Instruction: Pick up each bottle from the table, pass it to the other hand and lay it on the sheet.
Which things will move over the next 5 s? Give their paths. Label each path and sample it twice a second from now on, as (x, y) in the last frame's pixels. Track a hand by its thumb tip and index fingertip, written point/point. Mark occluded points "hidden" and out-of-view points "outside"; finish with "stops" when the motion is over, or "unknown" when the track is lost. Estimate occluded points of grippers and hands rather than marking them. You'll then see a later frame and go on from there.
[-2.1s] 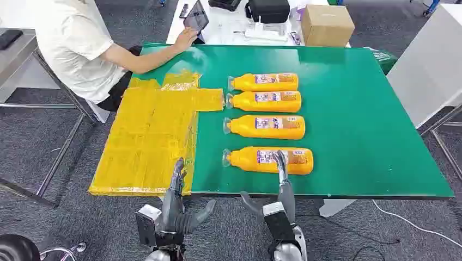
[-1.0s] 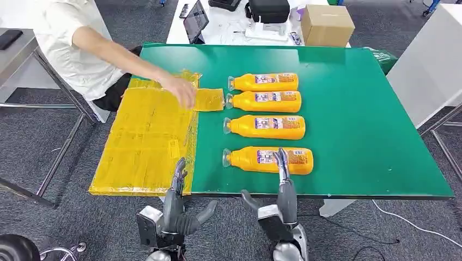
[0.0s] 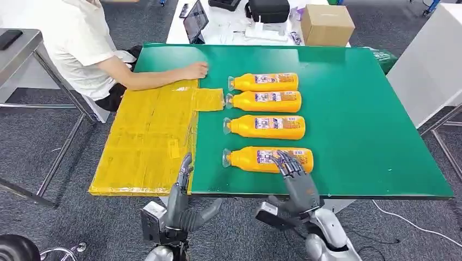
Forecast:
orange detergent bottle: (269, 159) (269, 159) (269, 159) (269, 159) (269, 158) (270, 157) (270, 156) (269, 154) (267, 151) (257, 156) (236, 166)
right robot hand: (271, 197)/(271, 156) (282, 196)/(281, 157) (279, 180)/(276, 142) (277, 176)/(274, 137) (277, 174)/(276, 135) (277, 172)/(279, 133) (278, 170)/(282, 132) (280, 169)/(283, 136) (282, 168)/(285, 140) (275, 176)/(277, 149) (254, 192)/(257, 159)

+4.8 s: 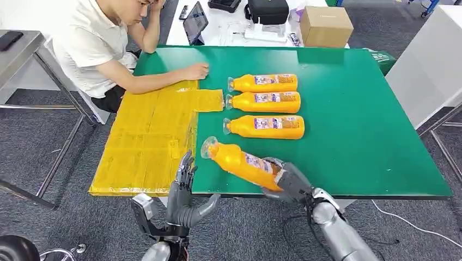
orange detergent bottle: (244, 165) (224, 168) (206, 173) (207, 173) (211, 176) (214, 179) (210, 179) (208, 180) (203, 176) (189, 162) (182, 159)
left robot hand: (218, 195)/(190, 151) (219, 195)/(190, 160) (219, 191)/(189, 163) (211, 187)/(186, 162) (215, 191)/(191, 163) (218, 195)/(194, 164) (215, 194)/(192, 163) (213, 194)/(189, 163) (211, 189)/(187, 154) (200, 179)/(177, 146) (194, 176)/(172, 143)
right robot hand: (263, 190)/(265, 159) (241, 195)/(244, 160) (222, 203)/(224, 167) (208, 208)/(220, 174) (208, 212)/(221, 177) (207, 215)/(222, 180) (203, 217)/(220, 181) (201, 220)/(219, 183) (200, 223)/(216, 183) (209, 217)/(206, 180) (219, 211)/(206, 174)

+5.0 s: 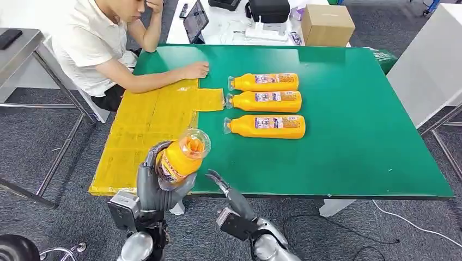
orange detergent bottle: (182, 159) (179, 158) (170, 154) (162, 154) (166, 153) (166, 153) (166, 153) (166, 153) (168, 130) (171, 100) (173, 82)
orange detergent bottle: (266, 127) (266, 127) (266, 127) (266, 127) (266, 127) (266, 127) (270, 139) (274, 152) (275, 152) (275, 149) (270, 146)
left robot hand: (194, 176)/(172, 143) (196, 173)/(192, 138) (191, 164)/(188, 137) (186, 162)/(182, 137) (201, 156)/(189, 130) (204, 172)/(199, 123) (209, 175)/(189, 127) (214, 178)/(179, 131) (218, 179)/(181, 131) (222, 180)/(186, 130) (223, 179)/(190, 132)
right robot hand: (219, 211)/(206, 174) (234, 181)/(243, 143) (218, 181)/(241, 140) (210, 182)/(240, 140) (211, 184)/(240, 141) (221, 185)/(252, 145) (247, 180)/(274, 139) (273, 176)/(297, 132) (276, 170)/(295, 130) (274, 164)/(289, 129) (270, 161)/(280, 130)
human hand on the left: (205, 63)/(209, 67) (205, 63)/(209, 67) (204, 63)/(209, 67) (204, 63)/(209, 67) (204, 63)/(209, 67) (204, 63)/(209, 67) (219, 98)/(223, 106) (234, 134)/(238, 146) (226, 119)/(230, 131) (212, 92)/(217, 103) (203, 70)/(208, 79)
human hand on the right: (148, 4)/(148, 1) (148, 4)/(146, 1) (149, 4)/(147, 1) (150, 4)/(149, 1) (150, 4)/(149, 1) (151, 3)/(150, 0) (150, 8)/(151, 2) (148, 13)/(151, 5) (141, 18)/(147, 15) (133, 22)/(141, 27) (128, 25)/(137, 35)

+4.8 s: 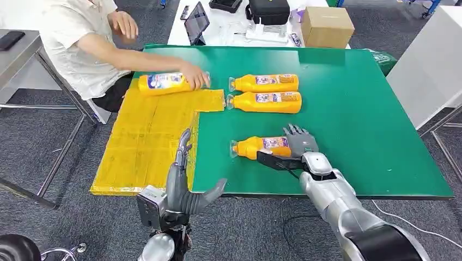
orange detergent bottle: (275, 147) (262, 143) (247, 141) (223, 149) (198, 164) (193, 163) (189, 161) (172, 152) (169, 145) (162, 144) (157, 146)
left robot hand: (224, 180)/(189, 130) (221, 177)/(192, 136) (219, 176)/(194, 143) (218, 181)/(197, 153) (219, 175)/(192, 153) (214, 172)/(187, 152) (208, 169)/(182, 152) (186, 161)/(167, 138) (176, 158)/(173, 128) (176, 152)/(173, 128) (178, 156)/(176, 131)
right robot hand: (273, 160)/(284, 128) (267, 162)/(274, 133) (256, 165)/(261, 138) (230, 176)/(238, 146) (213, 195)/(213, 158) (205, 196)/(208, 156) (198, 198)/(203, 154) (215, 183)/(231, 133) (240, 169)/(260, 116) (242, 168)/(260, 115) (233, 173)/(248, 117)
human hand on the left: (204, 75)/(209, 86) (201, 62)/(207, 69) (198, 51)/(206, 56) stops

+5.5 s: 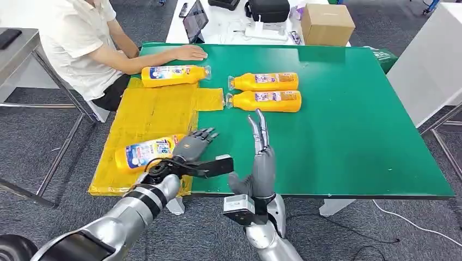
orange detergent bottle: (158, 151) (159, 151) (159, 151) (159, 151) (160, 151) (165, 122) (169, 101) (171, 98) stops
orange detergent bottle: (265, 102) (265, 102) (267, 116) (271, 146) (272, 155) (271, 154) (269, 154) (267, 154) (265, 154) (265, 151) (266, 149)
left robot hand: (209, 164)/(219, 134) (225, 163)/(224, 124) (222, 161)/(203, 118) (203, 163)/(175, 131) (208, 185)/(180, 146) (214, 200)/(188, 154) (216, 202)/(190, 153) (218, 201)/(192, 153) (219, 200)/(193, 152) (222, 197)/(196, 151) (227, 198)/(203, 152)
right robot hand: (232, 174)/(249, 116) (237, 174)/(255, 117) (246, 174)/(276, 121) (259, 171)/(301, 129) (275, 181)/(299, 144) (283, 183)/(301, 149) (278, 178)/(297, 144) (271, 174)/(289, 139) (267, 170)/(285, 133) (269, 166)/(286, 129) (269, 165)/(283, 132)
human hand on the left: (199, 48)/(208, 56) (211, 60)/(217, 70) (234, 100)/(236, 112) (236, 135)/(238, 146) (212, 132)/(215, 148) (198, 107)/(202, 121) (194, 83)/(198, 92) (187, 60)/(191, 68) (182, 43)/(186, 48) stops

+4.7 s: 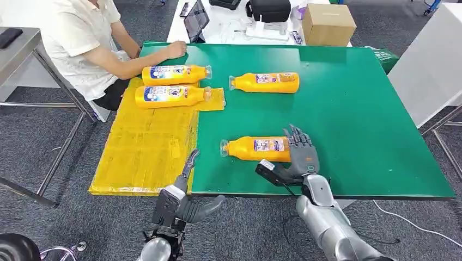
orange detergent bottle: (266, 149) (266, 149) (265, 149) (265, 149) (264, 148) (260, 141) (255, 126) (228, 127) (196, 144) (188, 146) (181, 148)
left robot hand: (223, 196)/(198, 151) (230, 200)/(207, 154) (232, 199)/(210, 154) (233, 199)/(212, 154) (233, 198)/(212, 154) (223, 191)/(201, 156) (216, 186)/(195, 163) (214, 167)/(191, 143) (219, 164)/(194, 139) (215, 160)/(188, 133) (210, 157)/(181, 126)
right robot hand: (270, 164)/(284, 130) (269, 165)/(282, 133) (270, 164)/(281, 135) (271, 164)/(279, 136) (272, 163)/(278, 137) (274, 161)/(278, 134) (273, 152)/(277, 121) (249, 152)/(253, 121) (226, 168)/(221, 135) (217, 172)/(213, 138) (209, 176)/(205, 140)

